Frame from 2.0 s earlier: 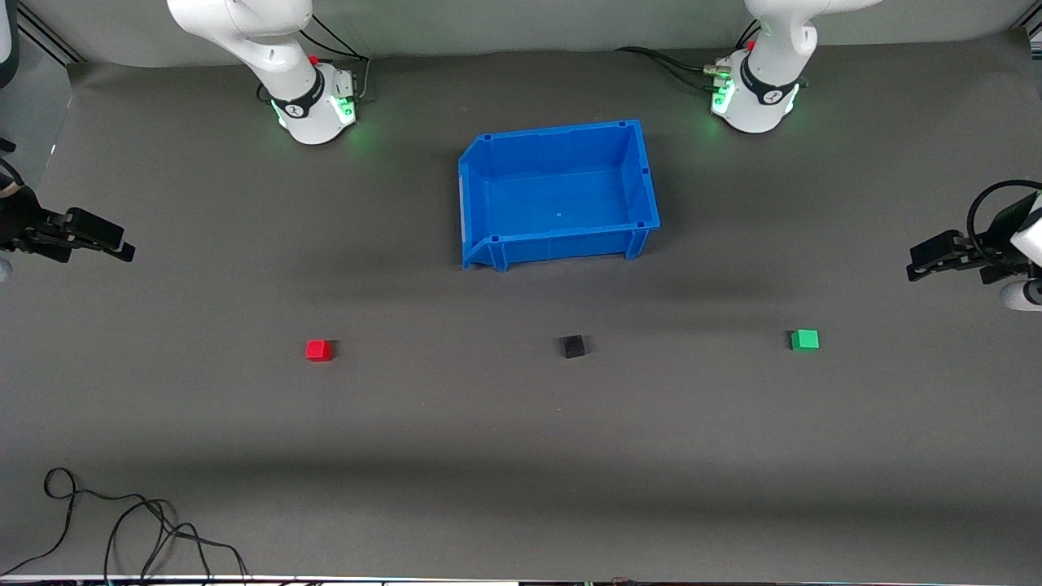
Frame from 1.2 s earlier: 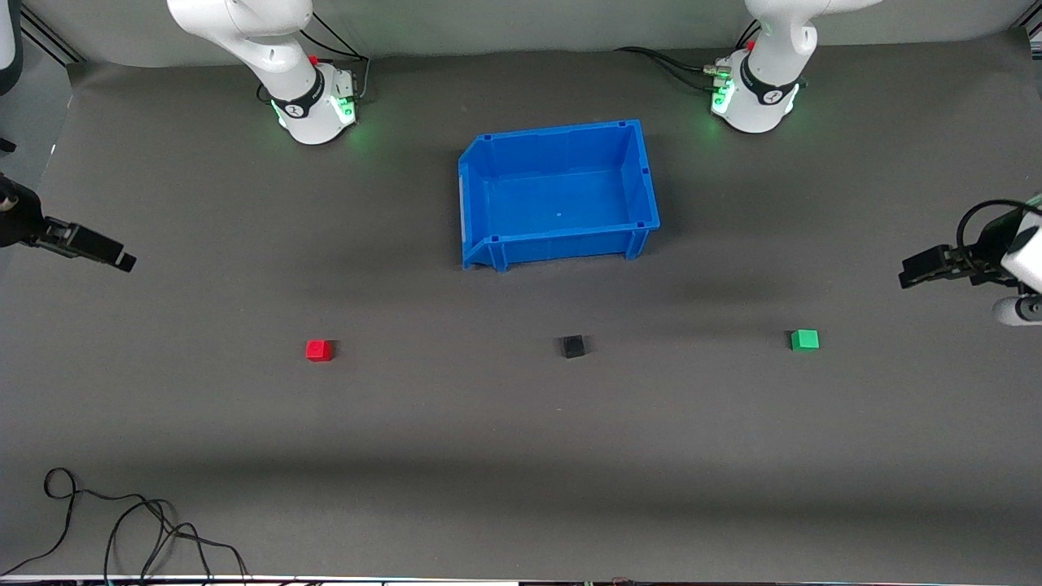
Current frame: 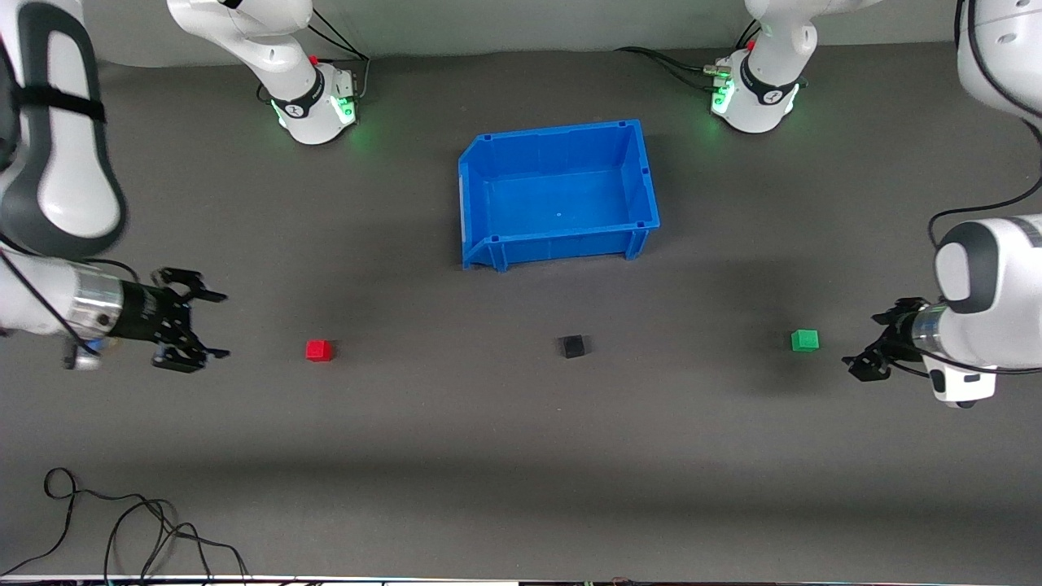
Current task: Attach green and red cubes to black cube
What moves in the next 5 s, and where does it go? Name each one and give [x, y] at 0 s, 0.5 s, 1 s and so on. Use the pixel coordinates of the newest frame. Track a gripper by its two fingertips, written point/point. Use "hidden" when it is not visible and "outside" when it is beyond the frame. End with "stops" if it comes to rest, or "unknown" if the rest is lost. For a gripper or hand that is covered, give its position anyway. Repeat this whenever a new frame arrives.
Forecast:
red cube: [319, 350] [319, 350] [319, 350] [319, 350] [319, 352] [319, 356] [332, 355] [344, 353] [379, 356] [456, 356] [509, 352]
green cube: [804, 340] [804, 340] [804, 340] [804, 340] [802, 342] [795, 343] [795, 341] [796, 339] [767, 360] [683, 353] [629, 348]
robot's left gripper: [848, 361]/[876, 322] [838, 366]/[845, 323] [824, 366]/[828, 326] [817, 366]/[820, 330] [813, 354]/[814, 343] [797, 363]/[798, 352] [798, 354]/[807, 332] [797, 350]/[805, 331] [785, 371]/[788, 353] [685, 363]/[683, 345] [630, 355]/[627, 337]
robot's right gripper: [223, 300]/[225, 352] [293, 326]/[291, 371] [308, 330]/[306, 372] [314, 334]/[313, 368] [315, 344]/[315, 361] [318, 349]/[317, 368] [342, 346]/[342, 365] [343, 345]/[343, 364] [364, 346]/[365, 366] [455, 349]/[454, 368] [515, 345]/[517, 363]

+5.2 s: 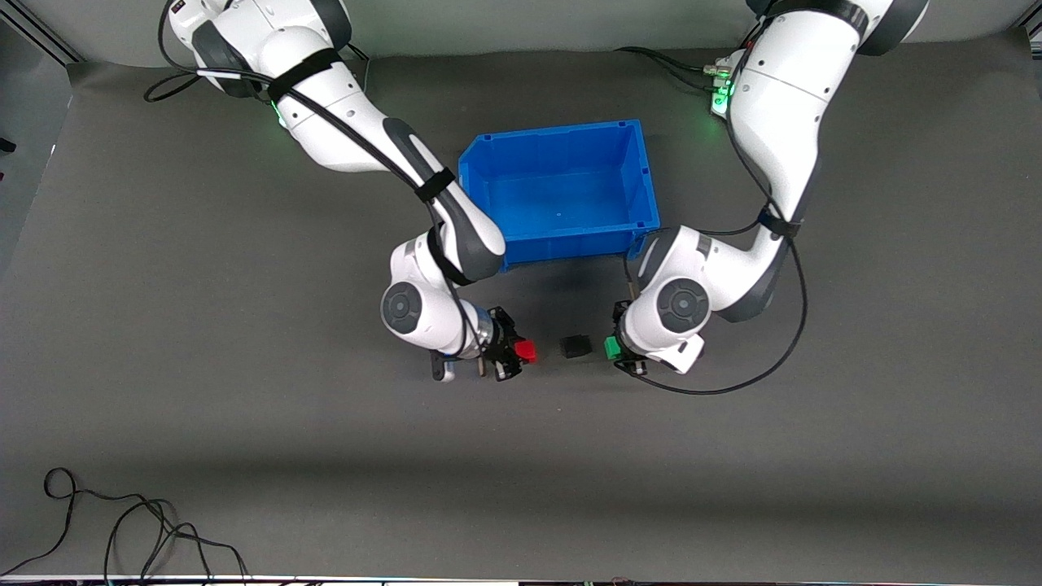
red cube: [524, 350] [544, 337] [547, 348] stops
green cube: [614, 347] [592, 342] stops
robot's left gripper: [619, 355]/[614, 337] [597, 350]/[593, 333] [590, 346]/[587, 329] [589, 347]/[585, 330] [593, 360]/[586, 323] [646, 367]/[647, 318] [733, 367]/[750, 320] [830, 328]/[871, 297] [879, 293]/[937, 281] [897, 268]/[961, 260] [890, 268]/[956, 261]
robot's right gripper: [522, 343]/[525, 361] [541, 330]/[545, 347] [543, 343]/[546, 360] [547, 345]/[549, 362] [545, 340]/[549, 365] [492, 351]/[503, 394] [378, 351]/[401, 394] [238, 315]/[274, 351] [125, 271]/[174, 292] [76, 264]/[136, 272] [54, 259]/[116, 262]

